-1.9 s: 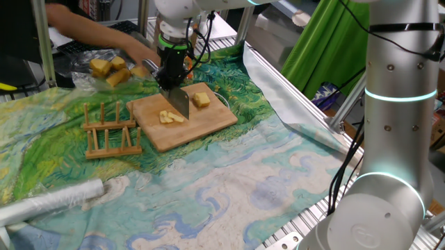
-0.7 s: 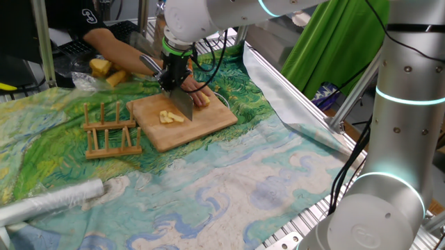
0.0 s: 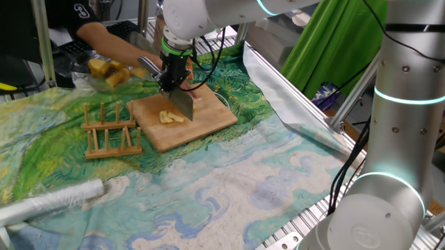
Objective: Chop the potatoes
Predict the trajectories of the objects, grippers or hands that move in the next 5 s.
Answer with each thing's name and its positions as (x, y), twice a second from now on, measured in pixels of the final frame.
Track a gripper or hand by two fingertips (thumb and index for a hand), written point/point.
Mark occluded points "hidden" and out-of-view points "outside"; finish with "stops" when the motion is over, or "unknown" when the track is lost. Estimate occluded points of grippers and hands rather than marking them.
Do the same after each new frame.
steel cleaver: (174, 95) (173, 96) (169, 97) (165, 99) (161, 102) (157, 106) stops
human hand: (182, 101)/(193, 104) (157, 69)/(169, 71) (131, 57)/(143, 56) outside outside outside outside outside outside outside outside
gripper: (167, 96)/(167, 96) (166, 98)/(167, 97) (162, 96)/(162, 96) (157, 98)/(157, 98) (153, 103)/(153, 103) (151, 106)/(152, 106) (150, 107)/(151, 107) (150, 108)/(151, 108) (150, 108)/(151, 108) (148, 107)/(153, 106) (151, 105)/(153, 104)

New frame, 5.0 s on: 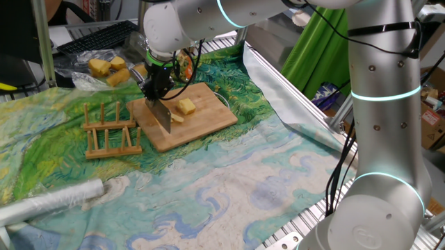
steel cleaver: (155, 107) (155, 107) (154, 107) (154, 105) (155, 103) (159, 94) (162, 87) (169, 84) (175, 82) (180, 85) (184, 88)
gripper: (151, 104)/(153, 104) (152, 104)/(152, 104) (150, 104)/(154, 103) (151, 101)/(152, 101) (151, 100)/(151, 100) (152, 96)/(152, 96) (157, 84)/(158, 84) (166, 78)/(166, 78) (174, 80)/(174, 79) (176, 82)/(176, 82) (179, 84)/(179, 84)

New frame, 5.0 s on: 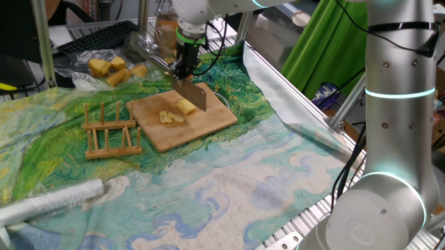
steel cleaver: (184, 88) (189, 87) (190, 89) (187, 92) (185, 95) (183, 95) (179, 97) (177, 97) (175, 94) (175, 96) (176, 98)
peeled potato chunk: (186, 106) (186, 106) (186, 106) (185, 107) (184, 107) (182, 108) (177, 111) stops
gripper: (179, 84)/(180, 84) (185, 83)/(185, 83) (186, 85)/(186, 85) (183, 90)/(183, 90) (182, 92)/(182, 92) (180, 92)/(180, 92) (176, 94)/(176, 93) (175, 93)/(176, 93) (175, 89)/(175, 89) (173, 92)/(173, 92) (173, 95)/(173, 95)

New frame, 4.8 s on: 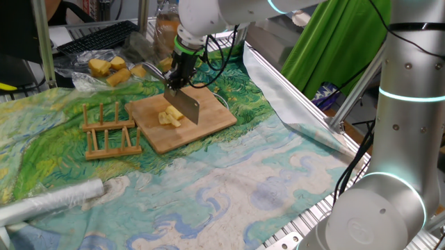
steel cleaver: (175, 98) (177, 98) (176, 104) (175, 107) (178, 103) (180, 99) (180, 97) (180, 99) (178, 105) stops
gripper: (172, 94)/(173, 94) (174, 95)/(174, 94) (172, 102)/(172, 102) (168, 107)/(169, 107) (172, 102)/(172, 102) (174, 97)/(175, 97) (175, 96)/(175, 96) (175, 98)/(176, 97) (170, 107)/(170, 107) stops

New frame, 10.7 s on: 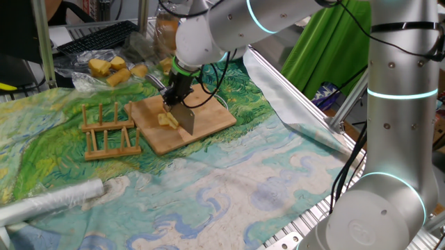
steel cleaver: (175, 109) (174, 107) (175, 101) (179, 100) (180, 101) (180, 102) (180, 104) (179, 105) (179, 111) stops
gripper: (168, 109)/(168, 109) (167, 106)/(167, 106) (169, 100)/(169, 100) (174, 99)/(174, 99) (174, 100)/(174, 100) (174, 101)/(174, 101) (174, 101)/(174, 101) (174, 104)/(174, 104) (173, 109)/(173, 109) stops

